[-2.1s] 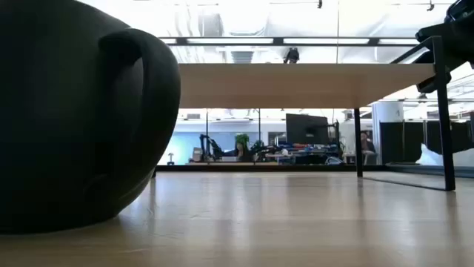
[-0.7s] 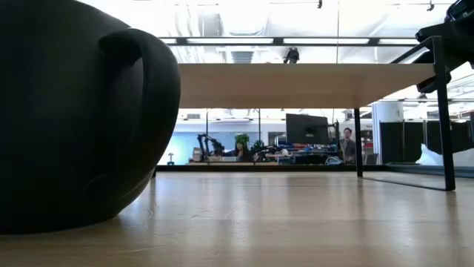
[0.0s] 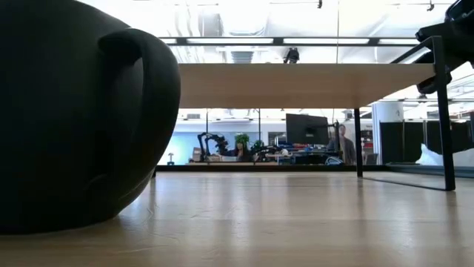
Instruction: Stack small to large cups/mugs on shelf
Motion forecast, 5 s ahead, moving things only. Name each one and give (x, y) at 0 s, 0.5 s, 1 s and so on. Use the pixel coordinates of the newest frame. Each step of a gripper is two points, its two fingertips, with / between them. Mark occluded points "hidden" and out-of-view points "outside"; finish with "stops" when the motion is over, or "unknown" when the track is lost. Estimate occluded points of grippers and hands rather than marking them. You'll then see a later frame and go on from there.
robot's left gripper: (125, 90)/(125, 84) (125, 90)/(125, 84) (127, 41)/(127, 33) (113, 41)/(113, 34) (131, 6)/outside (96, 60)/(95, 55) (58, 73)/(55, 66) (57, 93)/(52, 82) (55, 100)/(55, 89) (48, 119)/(46, 112) (44, 126)/(43, 125)
robot's right gripper: (418, 33)/(418, 33) (405, 11)/(405, 11) outside outside outside outside outside outside outside stops

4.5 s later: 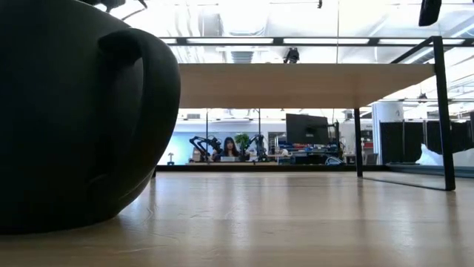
red mug: hidden hidden hidden (106, 2) (158, 18) (169, 30) (173, 36) (175, 39) (176, 41) (174, 41) (165, 39)
robot's left gripper: (48, 119)/(46, 112) (44, 126)/(43, 125) (28, 78)/(28, 78) outside (170, 20)/(170, 20) (181, 41)/(181, 41) (183, 45)/(183, 43) (183, 39)/(183, 34) (179, 43)/(180, 39) (170, 54)/(171, 51) (173, 54)/(173, 54)

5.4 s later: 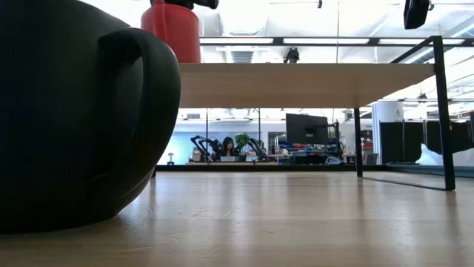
red mug: (171, 35) (174, 33) (175, 34) (174, 35) (175, 34) (182, 36) (188, 39) stops
robot's left gripper: (184, 49)/(184, 49) (187, 46)/(187, 46) (189, 48)/(188, 43) (192, 45)/(192, 45) (201, 42)/(201, 42) (204, 42)/(204, 42) (209, 45)/(205, 43) (195, 23)/(193, 19) (174, 14)/(174, 6) (159, 30)/(161, 21) (162, 40)/(163, 32)
robot's right gripper: outside outside outside outside outside outside outside outside outside (259, 29)/(259, 30) (203, 17)/(203, 17)

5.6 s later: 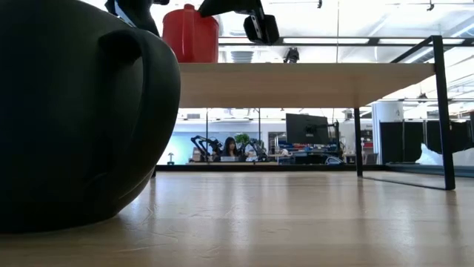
large black mug: (59, 110) (59, 110) (59, 110) (59, 110) (59, 110) (59, 110) (59, 110) (59, 110) (59, 110) (57, 109) (44, 104)
robot's left gripper: (166, 46)/(167, 39) (169, 45)/(171, 38) (154, 41)/(155, 35) (126, 9)/outside (96, 13)/outside outside outside (15, 36)/(20, 17) (75, 33)/(81, 15) (76, 43)/(81, 24) (67, 85)/(68, 74)
robot's right gripper: (204, 10)/(204, 10) (198, 4)/(198, 4) outside (332, 6)/(333, 7) outside/(366, 4) outside outside outside outside outside outside

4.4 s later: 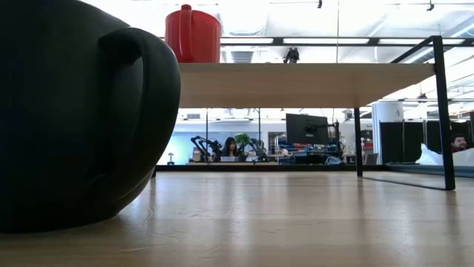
large black mug: (59, 110) (46, 108) (36, 86) hidden hidden (279, 16) (275, 29) (273, 31) stops
robot's left gripper: (76, 39)/(81, 19) (68, 84)/(71, 70) (76, 83)/(76, 82) outside outside (277, 18)/(277, 18) (273, 35)/(273, 35) (271, 36)/(271, 36) (270, 36)/(271, 36) (271, 35)/(272, 32) (266, 31)/(268, 25)
robot's right gripper: outside outside outside outside outside outside outside (318, 25)/(318, 25) (310, 47)/(310, 47) (310, 51)/(310, 51) (310, 52)/(310, 52)

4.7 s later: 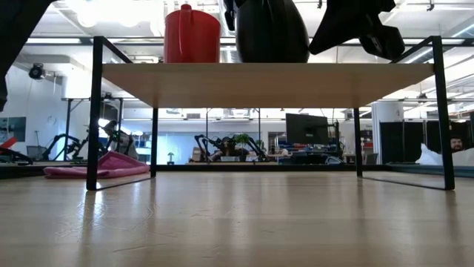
red mug: (193, 38) (196, 38) (200, 38) stops
wooden shelf with black metal frame: (265, 104) (269, 104) (274, 104) stops
robot's left gripper: (270, 36)/(271, 32) (261, 33)/(263, 28) (264, 36)/(265, 31) (270, 32)/(271, 28) (270, 30)/(271, 30) (259, 32)/(259, 32) (263, 20)/(263, 20) (266, 20)/(267, 18) (265, 22)/(267, 19) (262, 24)/(264, 21) (255, 25)/(257, 22)
robot's right gripper: (310, 51)/(310, 51) (313, 52)/(313, 52) (330, 52)/(330, 52) (328, 46)/(328, 46) (329, 46)/(329, 46) (323, 32)/(323, 32) (317, 28)/(317, 28) (315, 26)/(315, 26) (317, 34)/(317, 34) (313, 36)/(313, 36) (306, 41)/(306, 41)

